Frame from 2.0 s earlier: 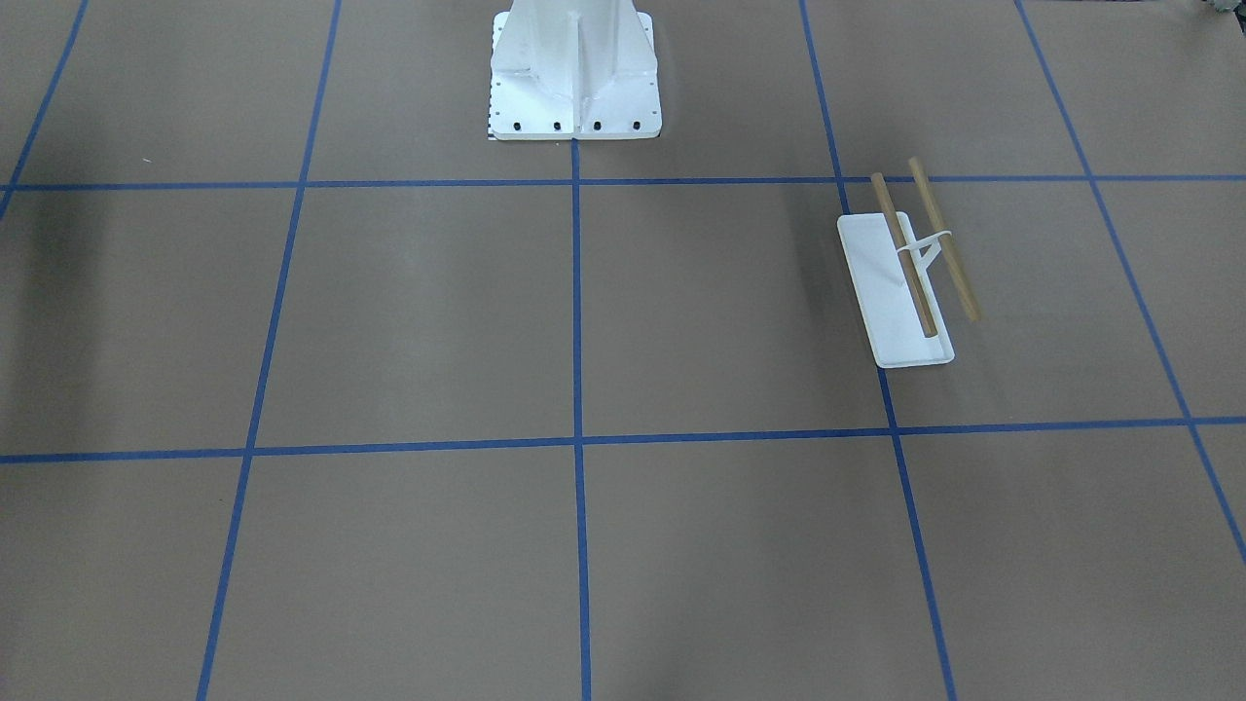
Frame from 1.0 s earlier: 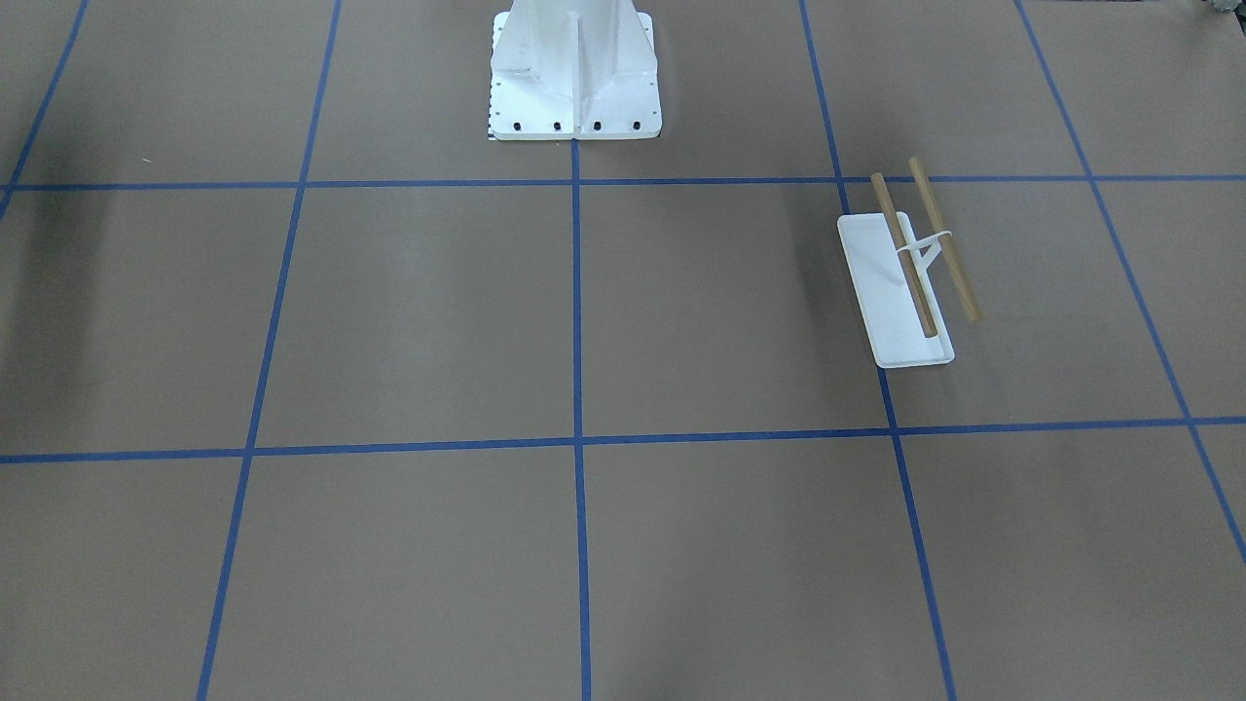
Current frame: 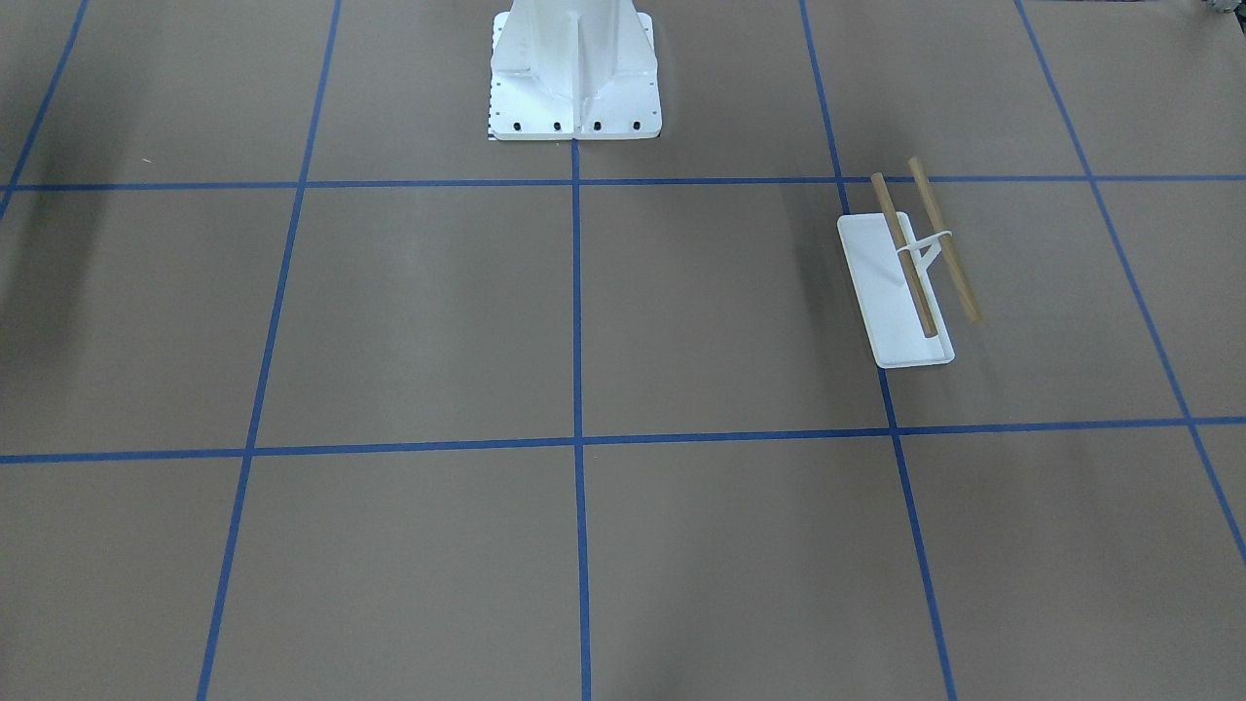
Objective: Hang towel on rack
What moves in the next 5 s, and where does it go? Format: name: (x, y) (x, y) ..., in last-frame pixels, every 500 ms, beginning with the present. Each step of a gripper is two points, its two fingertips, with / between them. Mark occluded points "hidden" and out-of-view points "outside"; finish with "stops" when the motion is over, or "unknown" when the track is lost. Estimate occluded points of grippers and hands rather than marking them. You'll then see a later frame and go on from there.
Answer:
blue towel: hidden hidden hidden hidden hidden hidden hidden hidden hidden (27, 317) (190, 332)
robot's left gripper: outside outside outside outside outside outside outside outside outside (1241, 302)/(1189, 307) (1015, 310)/(976, 336)
robot's right gripper: outside outside outside outside outside outside outside outside outside outside (148, 338)/(146, 337)

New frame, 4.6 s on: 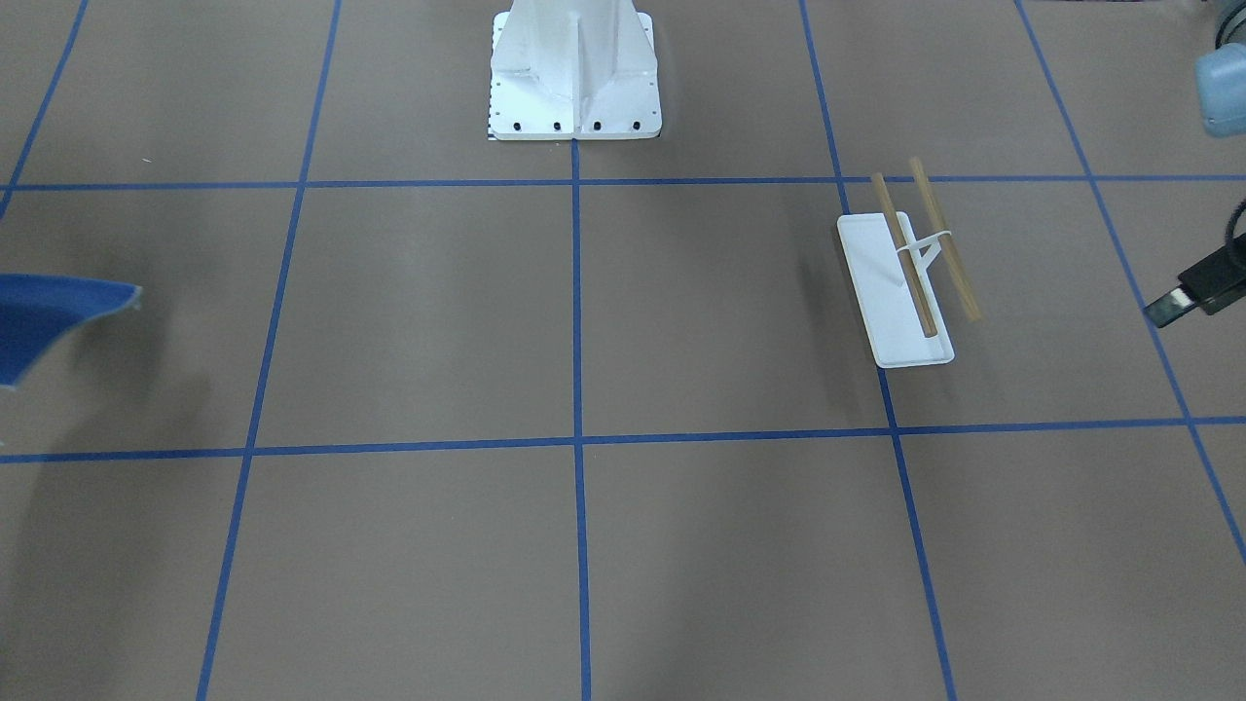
blue towel: (27, 317) (232, 335) (398, 346) (465, 338) (504, 329) (522, 318) (540, 305) (549, 309) (556, 315) (627, 299) (701, 281)
robot's left gripper: (1199, 310)/(1152, 319) (978, 303)/(940, 334) (805, 277)/(778, 326) (710, 272)/(685, 320) (662, 284)/(641, 325) (659, 281)/(634, 317) (647, 274)/(624, 312) (633, 288)/(621, 309) (625, 297)/(624, 297) (687, 311)/(686, 311) (765, 284)/(764, 283)
robot's right gripper: outside (197, 337)/(195, 336) (371, 309)/(369, 308) (445, 300)/(444, 299) (478, 291)/(476, 289) (497, 280)/(495, 279) (515, 264)/(513, 264) (524, 253)/(522, 252) (526, 263)/(512, 257) (518, 282)/(457, 259) (489, 300)/(414, 277)

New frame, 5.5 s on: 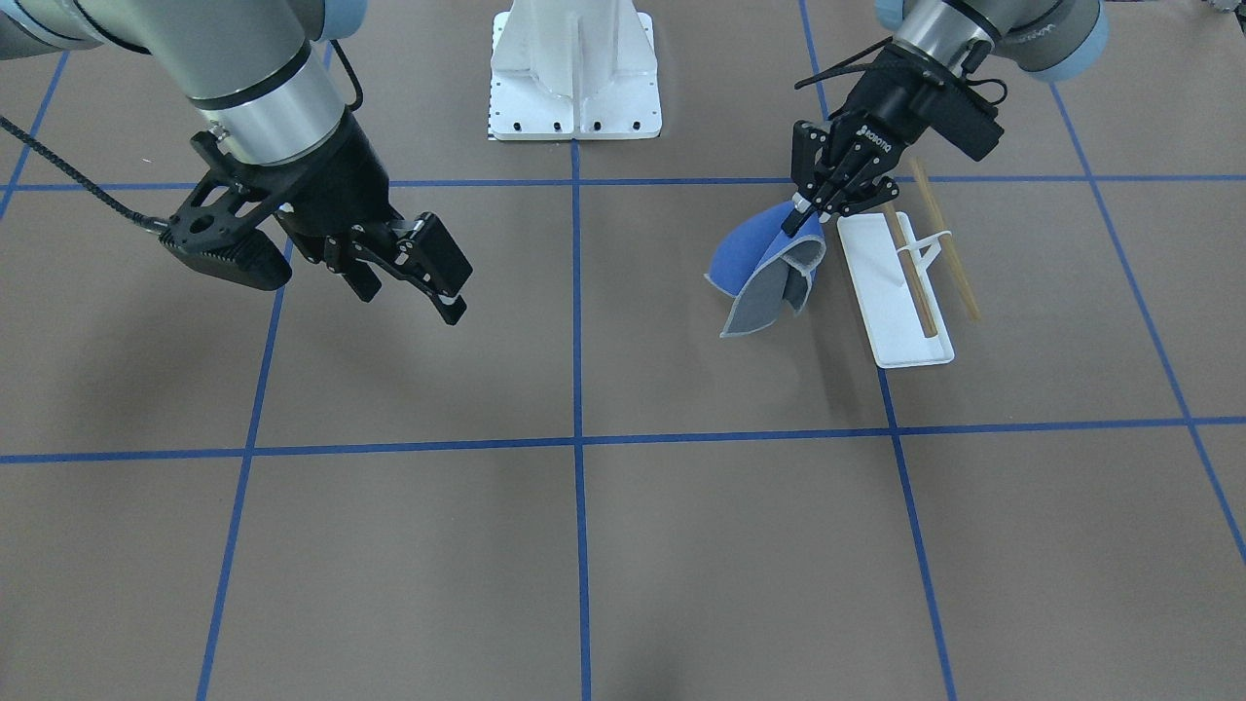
blue towel: (769, 265) (834, 248) (887, 235) (907, 232) (927, 229) (934, 229) (922, 233) (911, 236) stops
robot's left gripper: (792, 236)/(790, 235) (874, 204)/(873, 203) (962, 207)/(961, 206) (1019, 208)/(1019, 207) (1034, 225)/(1023, 214) (1064, 234)/(1028, 202) (1136, 249)/(1100, 222) (1210, 268)/(1173, 244) outside/(1243, 284) outside outside
robot's right gripper: (455, 316)/(379, 295) (437, 323)/(361, 302) (437, 322)/(361, 301) (437, 322)/(361, 302) (436, 323)/(361, 302) (436, 323)/(360, 302) (427, 326)/(352, 305) (373, 334)/(296, 314) (219, 324)/(135, 316) (36, 315)/outside outside

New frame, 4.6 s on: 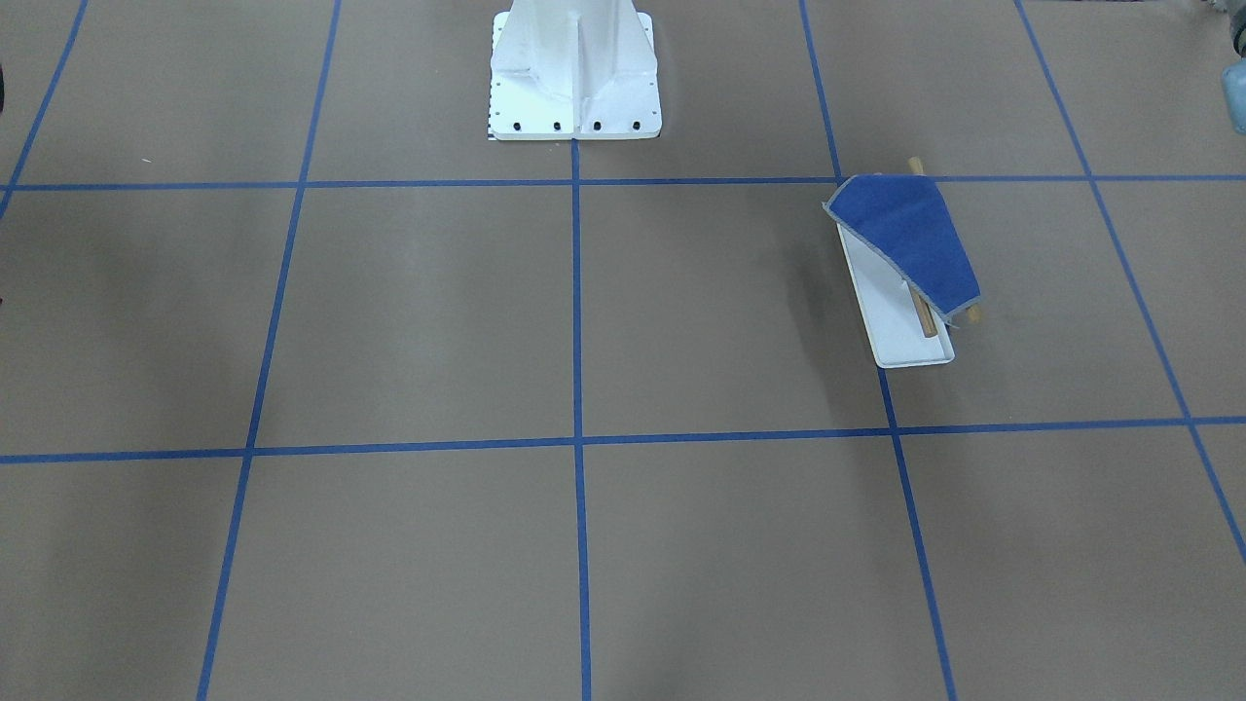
robot's left gripper: outside outside/(1239, 317) outside/(1184, 243) outside/(1194, 233) outside/(1177, 229) (1227, 240)/(1150, 227) (1233, 238)/(1156, 227) outside/(1169, 229) stops
robot's right gripper: (6, 305)/outside outside outside outside outside outside outside outside outside outside outside

